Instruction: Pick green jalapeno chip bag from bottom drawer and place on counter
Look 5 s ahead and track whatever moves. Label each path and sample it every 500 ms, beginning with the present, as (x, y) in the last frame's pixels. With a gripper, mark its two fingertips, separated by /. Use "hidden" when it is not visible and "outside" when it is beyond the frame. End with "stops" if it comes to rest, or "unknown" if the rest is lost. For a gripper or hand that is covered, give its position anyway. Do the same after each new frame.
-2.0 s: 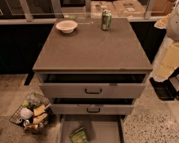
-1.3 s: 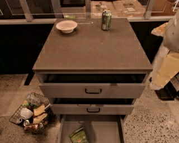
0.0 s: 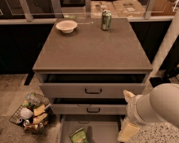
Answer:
robot gripper: (124, 91)/(119, 140) (119, 94)/(113, 139) (114, 97)/(107, 139) (107, 101)/(100, 140) (102, 107)/(95, 142) (99, 112)/(92, 142) (98, 112)/(91, 142) (98, 116)/(91, 142) (96, 121)/(91, 142) (91, 123)/(87, 142) (88, 123)/(84, 142)

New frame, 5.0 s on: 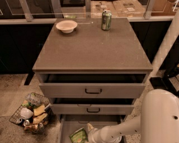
green jalapeno chip bag: (80, 139) (80, 139) (80, 139) (80, 139) (80, 139) (79, 141) (79, 142) (79, 142) (79, 142) (81, 142) (83, 142)
robot gripper: (88, 123)/(84, 142) (87, 125)/(84, 142) (86, 127)/(83, 142) (84, 129)/(82, 142) (80, 132)/(78, 142) (78, 135)/(77, 142) (76, 138)/(76, 142) (76, 140)/(76, 142) (75, 141)/(75, 142) (76, 141)/(77, 142) (78, 139)/(79, 142)

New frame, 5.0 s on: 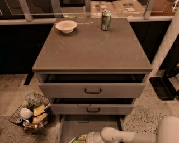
green jalapeno chip bag: (83, 142) (84, 142) (86, 140) (88, 137) (88, 135) (89, 130) (93, 123) (93, 117) (91, 112) (91, 105) (93, 94)
robot gripper: (78, 139)/(79, 142) (80, 137)/(81, 142) (83, 134)/(82, 140) (84, 130)/(84, 137) (83, 129)/(83, 136) (84, 124)/(84, 131) (88, 116)/(88, 123) (90, 109)/(89, 116) (88, 104)/(87, 112) (88, 97)/(87, 105) (90, 86)/(89, 95)

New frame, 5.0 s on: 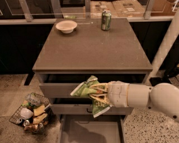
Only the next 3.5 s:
green jalapeno chip bag: (93, 94) (100, 78) (109, 59) (111, 44) (109, 39) (106, 38) (105, 37) (104, 38)
robot gripper: (90, 86)/(89, 95) (98, 69)/(97, 78) (108, 49)/(107, 59) (108, 33)/(107, 43) (105, 28)/(104, 36) (102, 27)/(101, 36) (101, 27)/(100, 35) (101, 27)/(100, 36)

